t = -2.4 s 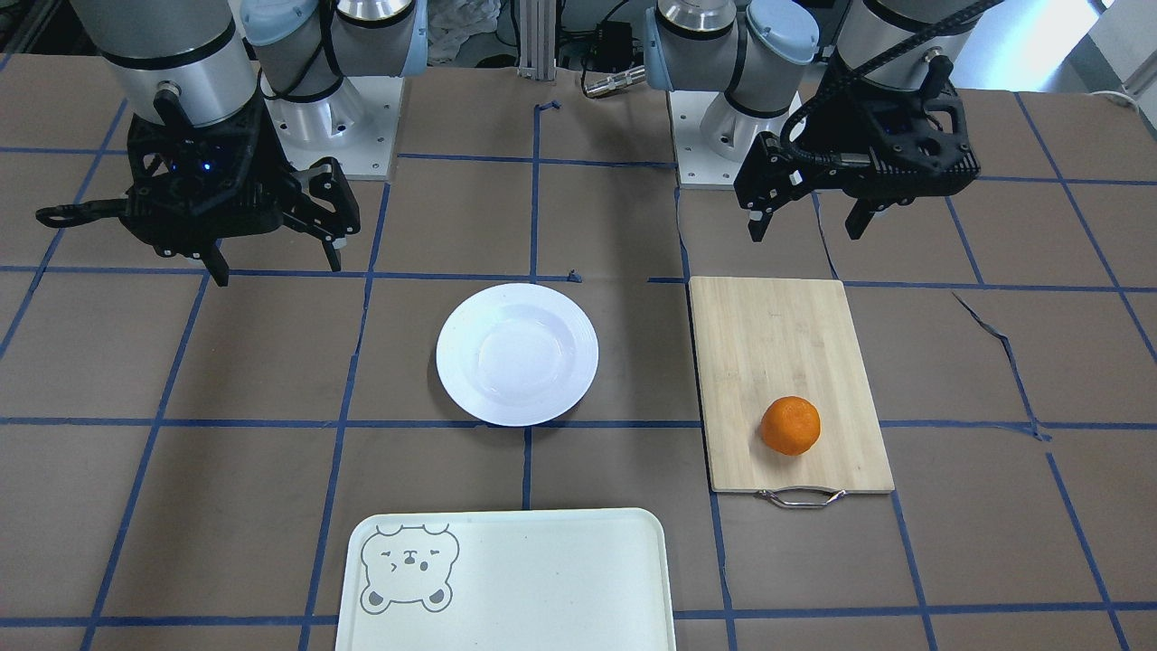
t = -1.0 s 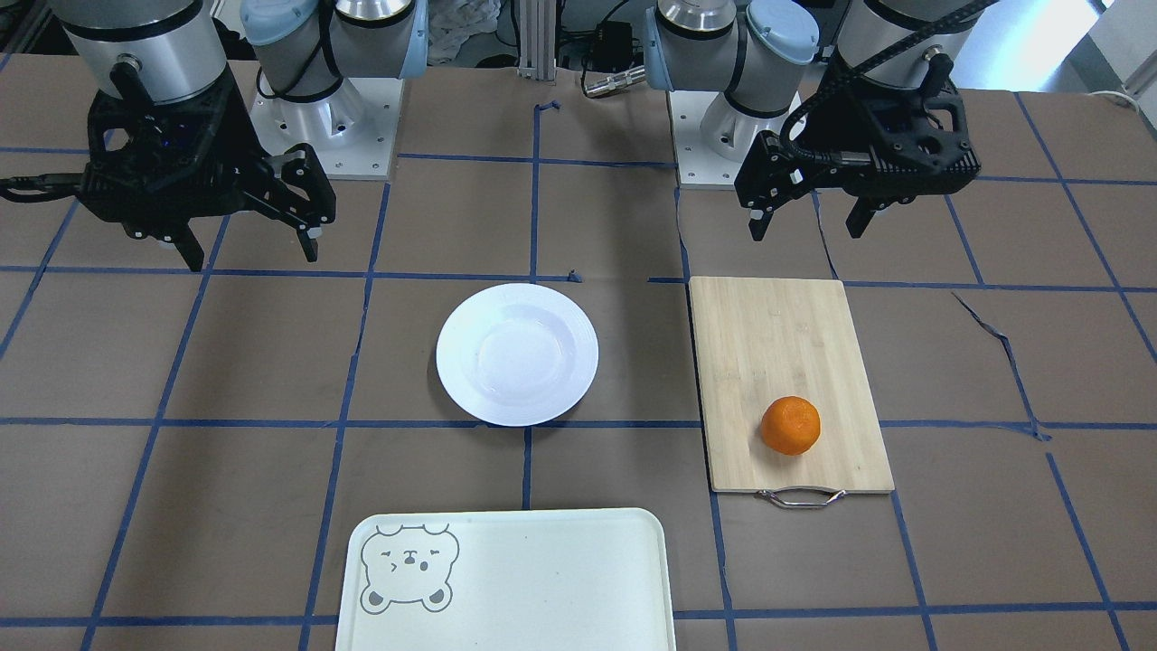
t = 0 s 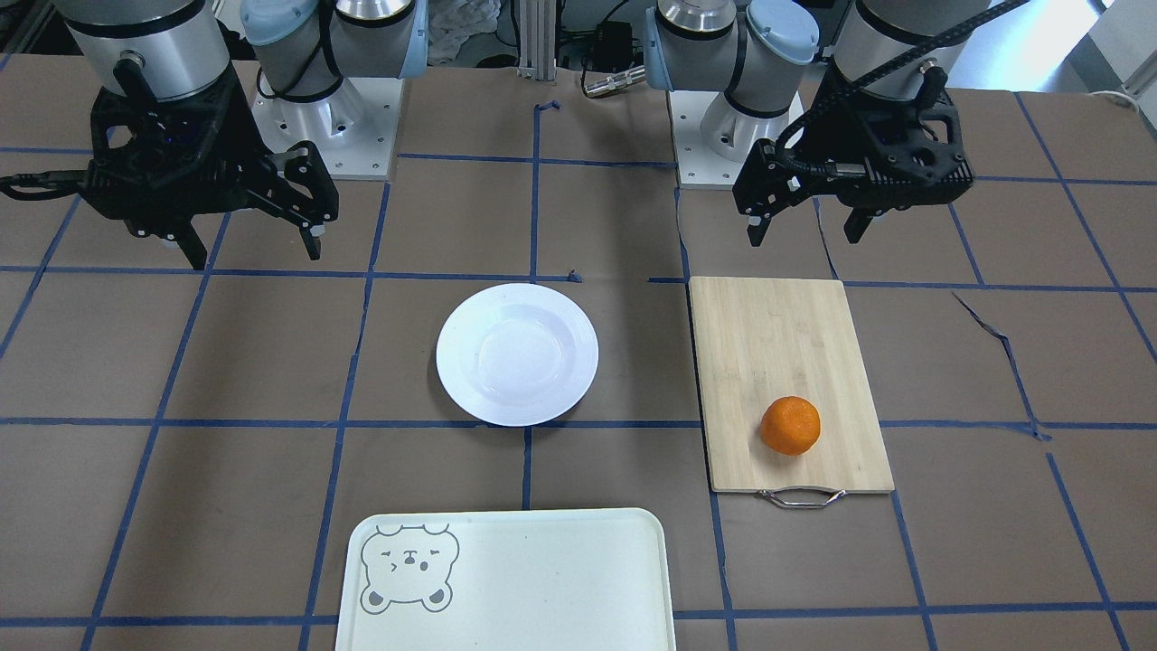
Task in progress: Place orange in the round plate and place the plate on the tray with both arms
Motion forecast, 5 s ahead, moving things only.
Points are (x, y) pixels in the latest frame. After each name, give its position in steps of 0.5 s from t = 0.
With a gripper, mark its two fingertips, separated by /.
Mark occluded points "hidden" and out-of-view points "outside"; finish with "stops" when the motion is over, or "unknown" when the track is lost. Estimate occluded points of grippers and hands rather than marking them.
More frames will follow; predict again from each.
orange: (790, 425) (790, 425) (790, 425) (790, 425) (790, 425) (764, 410) (705, 375) (641, 345) (551, 342) (543, 342) (535, 342)
robot's left gripper: (846, 234)/(758, 238) (860, 265)/(773, 270) (868, 338)/(791, 347) (847, 397)/(778, 403) (824, 430)/(759, 434) (805, 430)/(757, 432) (771, 396)/(721, 396) (661, 351)/(612, 354) (574, 337)/(527, 347) (553, 348)/(507, 360) (584, 357)/(519, 373)
robot's right gripper: (313, 255)/(208, 264) (314, 255)/(210, 264) (318, 256)/(215, 266) (320, 258)/(216, 268) (318, 261)/(214, 271) (314, 268)/(211, 279) (312, 268)/(206, 278) (339, 257)/(238, 271) (311, 287)/(206, 300) (288, 299)/(184, 308) (331, 311)/(248, 321)

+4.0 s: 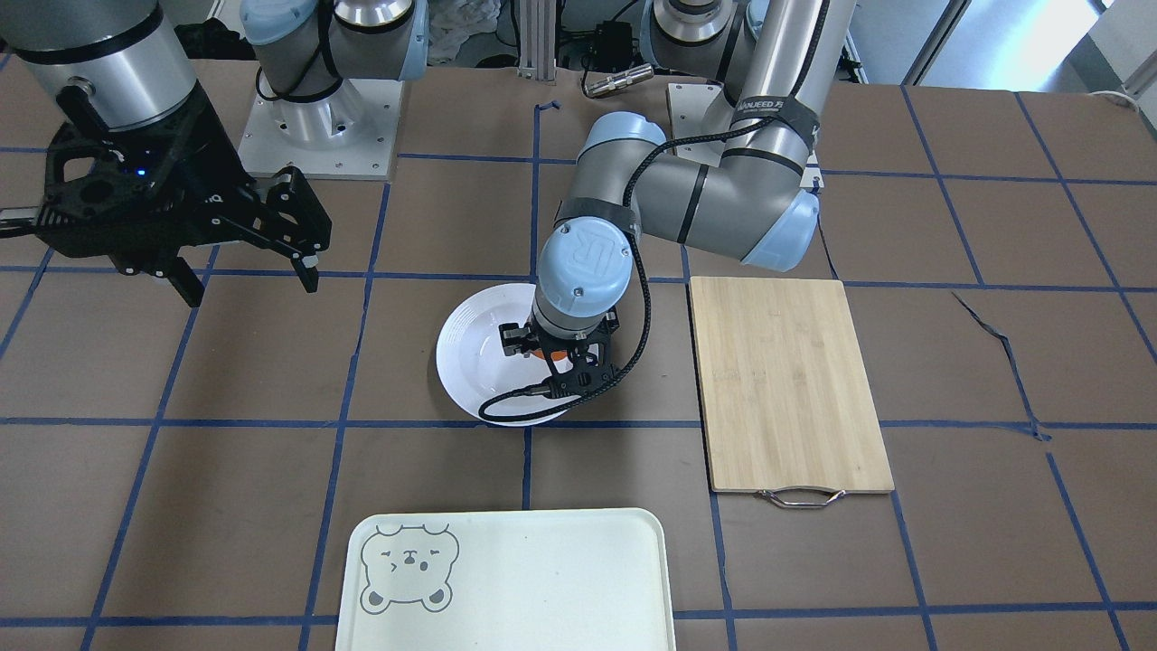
orange: (551, 342) (543, 342) (535, 342) (528, 342) (529, 343) (529, 343) (530, 344) (530, 344) (530, 348) (531, 362) (532, 376)
round white plate: (517, 354) (517, 354) (517, 354) (517, 354) (518, 354) (520, 354) (521, 354) (521, 354) (520, 358) (519, 371) (517, 383)
robot's left gripper: (574, 337)/(527, 347) (553, 348)/(507, 360) (584, 357)/(519, 373) (694, 336)/(619, 348) (764, 272)/(680, 286) (771, 235)/(687, 247) (781, 227)/(695, 240) (782, 210)/(697, 222) stops
robot's right gripper: (311, 287)/(206, 300) (288, 299)/(184, 308) (331, 311)/(248, 321) (423, 305)/(361, 318) (476, 310)/(423, 323) (487, 347)/(439, 351) (498, 348)/(451, 350) (499, 347)/(453, 348) (500, 346)/(458, 347) (488, 351)/(478, 351) (473, 370)/(470, 369)

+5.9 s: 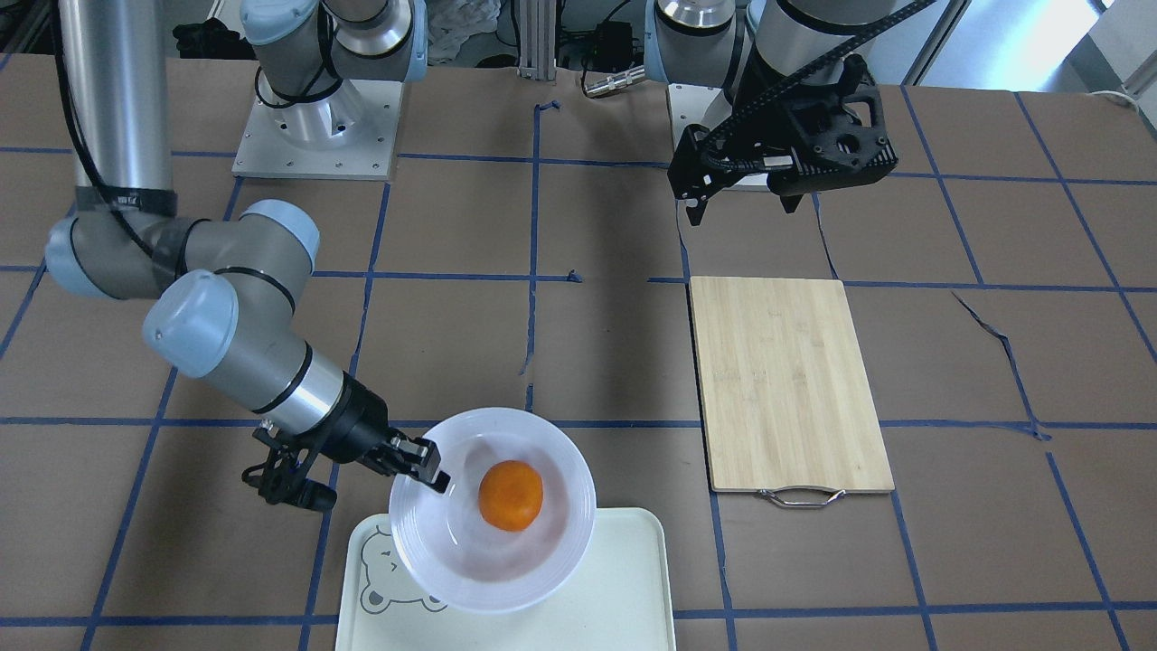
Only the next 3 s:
orange: (510, 495) (510, 587) (523, 613) stops
round white plate: (492, 508) (493, 579) (507, 600) stops
robot's right gripper: (445, 485)/(441, 484) (445, 582)/(441, 581) (448, 605)/(432, 598) (420, 607)/(365, 591) (350, 534)/(271, 529) (308, 386)/(216, 384) (306, 309)/(210, 313)

